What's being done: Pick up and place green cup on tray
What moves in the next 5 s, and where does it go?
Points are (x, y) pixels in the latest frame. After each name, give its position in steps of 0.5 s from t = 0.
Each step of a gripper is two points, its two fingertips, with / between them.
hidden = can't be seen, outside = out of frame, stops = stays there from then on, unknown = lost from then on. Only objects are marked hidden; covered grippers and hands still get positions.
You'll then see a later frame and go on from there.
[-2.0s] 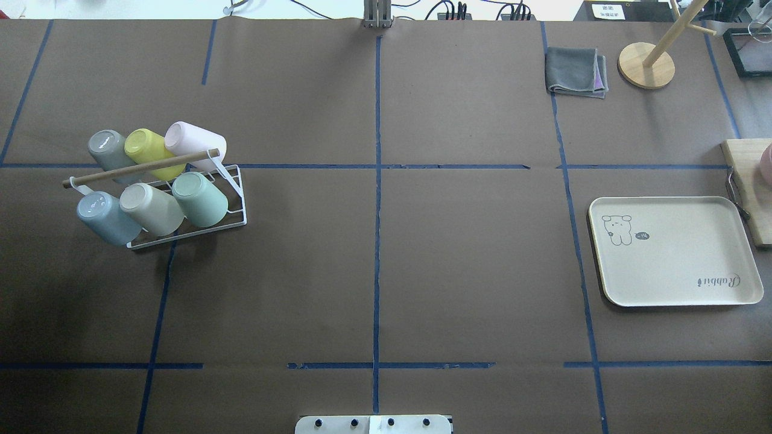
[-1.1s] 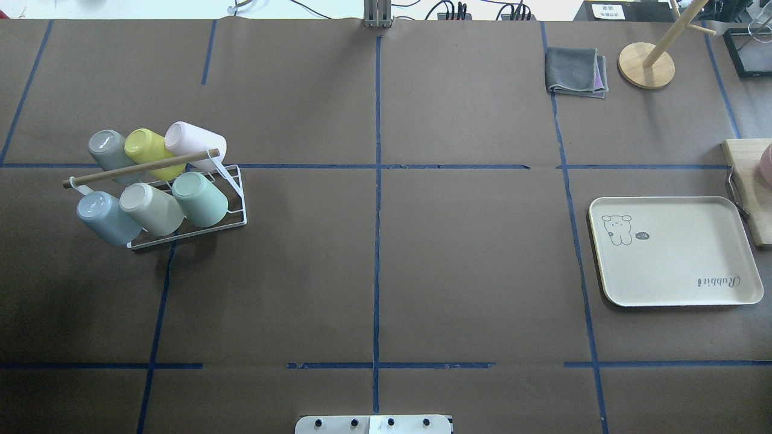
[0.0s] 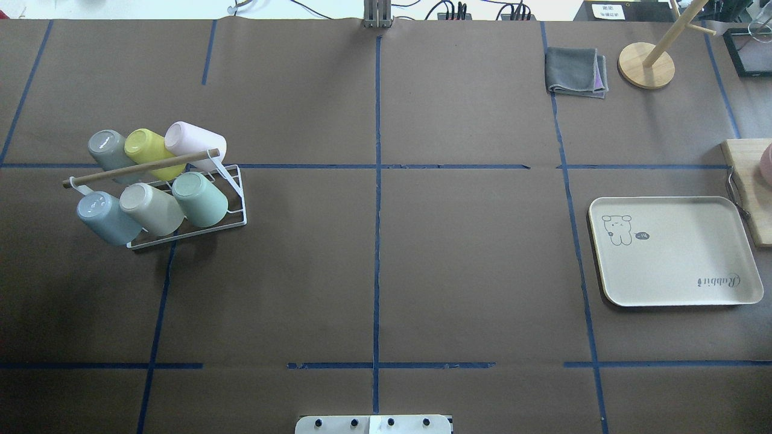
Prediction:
right gripper: outside outside (736, 225)/(738, 231) (731, 239)/(733, 245) (731, 251)/(733, 257) (730, 259)/(733, 265) (731, 264)/(733, 270) (737, 266)/(738, 272) (742, 266)/(743, 272) (747, 267)/(748, 272) (754, 265)/(755, 269)

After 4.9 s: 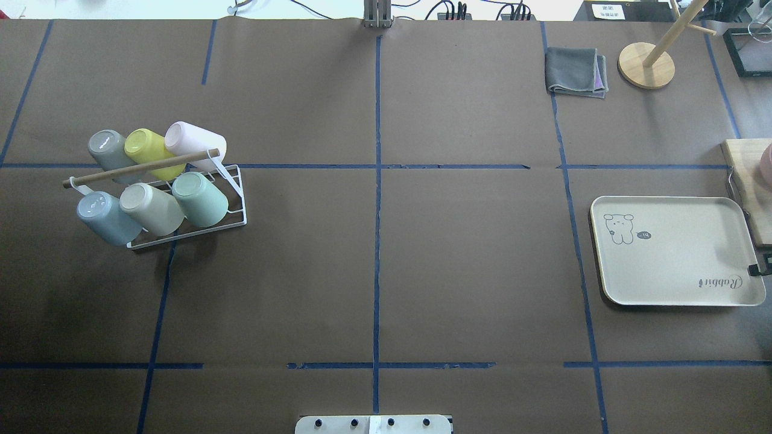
cream rabbit tray: (678, 251) (685, 241) (690, 215) (658, 178) (574, 154) (479, 188) (384, 222) (373, 232) (366, 242) stops
right gripper: (749, 268)/(750, 272) (767, 257)/(768, 262) outside outside (653, 181)/(653, 186) (557, 202)/(557, 208) (461, 223)/(462, 230) (445, 236)/(446, 243) (433, 244)/(434, 251) (430, 229)/(431, 241) (456, 198)/(459, 212)

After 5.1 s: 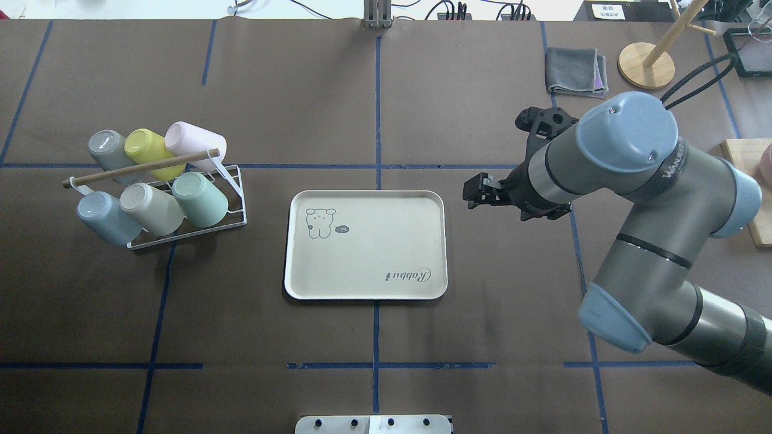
left gripper: outside outside outside outside (33, 19)/(51, 47) (138, 97)/(128, 128) (191, 161)/(158, 190) (198, 192)/(153, 222) (214, 202)/(162, 228) (226, 204)/(173, 225) (226, 198)/(172, 216)
right gripper: (464, 188)/(468, 204) (509, 155)/(512, 173) (547, 131)/(548, 151) (573, 130)/(575, 152) (610, 134)/(612, 154) (621, 140)/(623, 160) (624, 141)/(625, 162) stops

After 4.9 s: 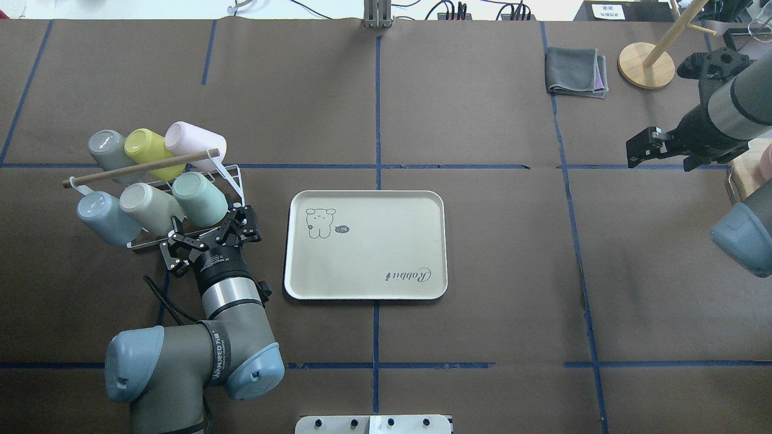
mint green cup: (200, 199) (200, 199) (200, 199) (200, 199) (198, 197) (197, 194) (196, 192) (194, 190) (193, 188) (191, 186) (189, 183)
left gripper: (228, 201)/(174, 218) (223, 190)/(169, 211) (223, 189)/(170, 209) (222, 188)/(171, 208) (219, 186)/(175, 205) (217, 184)/(177, 203) (217, 183)/(177, 202) (216, 180)/(176, 199) (215, 178)/(175, 198) (213, 176)/(173, 196) (211, 174)/(170, 194)

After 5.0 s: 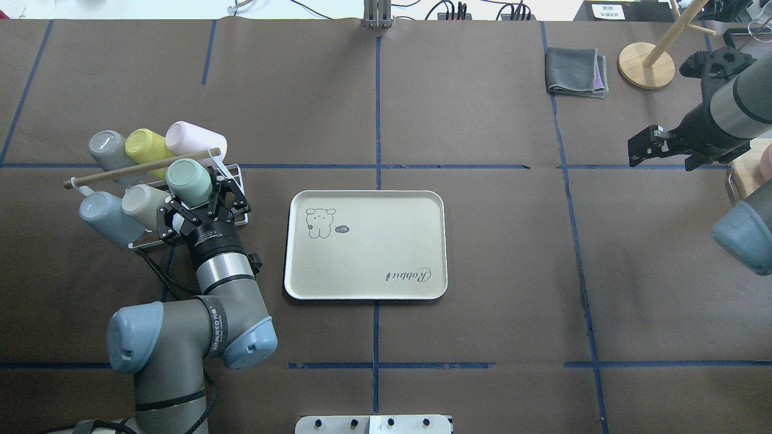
mint green cup: (189, 183) (179, 178) (171, 175) (160, 161) (142, 137) (141, 127) (190, 138) (234, 149) (274, 158) (320, 169) (346, 183)
left gripper: (211, 174)/(170, 194) (202, 168)/(160, 191) (195, 164)/(152, 189) (185, 150)/(141, 177) (170, 123)/(128, 157) (166, 107)/(138, 146) (186, 117)/(189, 149) (221, 129)/(237, 159) (260, 141)/(282, 170) (303, 159)/(333, 185) (325, 177)/(363, 200)
right gripper: (628, 142)/(630, 164) (628, 142)/(630, 164) (628, 142)/(630, 164) (628, 142)/(630, 164) (628, 142)/(630, 164) (627, 141)/(629, 163) (629, 137)/(630, 158) (629, 134)/(631, 156) (629, 133)/(631, 156) (628, 133)/(631, 156) (637, 130)/(639, 152)

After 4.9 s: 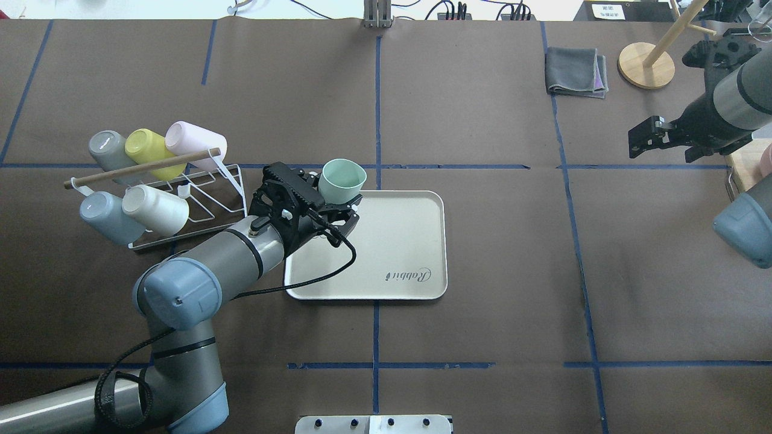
mint green cup: (341, 182) (358, 186) (369, 191) (372, 200) (379, 207) (379, 207) (377, 207) (376, 207) (374, 210) stops
left gripper: (321, 176)/(358, 199) (336, 180)/(374, 201) (347, 186)/(386, 205) (352, 195)/(389, 215) (361, 201)/(396, 221) (360, 201)/(395, 222) (359, 200)/(395, 223) (358, 199)/(394, 223) (359, 196)/(396, 224) (362, 192)/(399, 225) (358, 173)/(397, 205)
right gripper: (628, 133)/(631, 156) (659, 122)/(658, 145) (704, 112)/(697, 135) (756, 107)/(745, 130) (768, 108)/(756, 131) stops

